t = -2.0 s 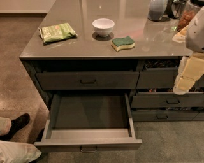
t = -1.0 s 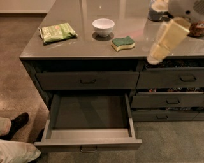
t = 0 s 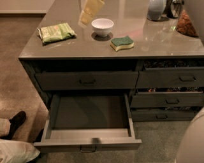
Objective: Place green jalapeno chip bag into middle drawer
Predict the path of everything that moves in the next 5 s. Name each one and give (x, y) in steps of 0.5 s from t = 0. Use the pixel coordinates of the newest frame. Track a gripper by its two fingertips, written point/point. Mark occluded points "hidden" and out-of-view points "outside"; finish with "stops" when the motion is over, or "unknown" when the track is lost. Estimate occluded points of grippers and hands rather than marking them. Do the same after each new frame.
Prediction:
green jalapeno chip bag: (57, 33) (57, 33) (57, 33) (57, 33) (57, 33) (57, 33) (57, 33) (57, 33) (57, 33) (51, 32) (48, 32)
robot gripper with yellow fingers: (82, 25)/(89, 0) (80, 30)/(88, 0) (77, 34)/(88, 0) (70, 39)/(83, 11) (63, 40)/(77, 18) (58, 39)/(72, 22) (55, 36)/(69, 22) (51, 37)/(66, 23) (51, 39)/(65, 25) (54, 37)/(61, 29) (55, 35)/(58, 31)

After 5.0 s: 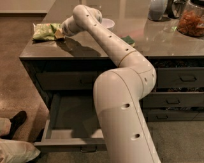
green jalapeno chip bag: (48, 32) (49, 31) (48, 29) (47, 34) (46, 44) (44, 64) (44, 86) (42, 96) (41, 102) (47, 107) (55, 112)
robot gripper with yellow fingers: (55, 35)/(58, 31) (56, 33)/(60, 29) (58, 30)/(61, 26) (60, 34)/(63, 30) (62, 43)/(65, 38) (61, 62)/(64, 56) (60, 83)/(62, 78) (56, 93)/(58, 88) (54, 99)/(56, 95) (59, 104)/(61, 100) (65, 110)/(67, 106)

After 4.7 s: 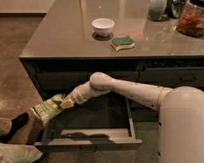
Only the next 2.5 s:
green jalapeno chip bag: (49, 109) (58, 114) (68, 119) (74, 118) (74, 117) (74, 117)
robot gripper with yellow fingers: (60, 106)/(63, 102) (67, 112)/(70, 108) (75, 117)/(77, 114) (80, 118)/(82, 114) (80, 118)/(84, 112) (78, 118)/(85, 110)

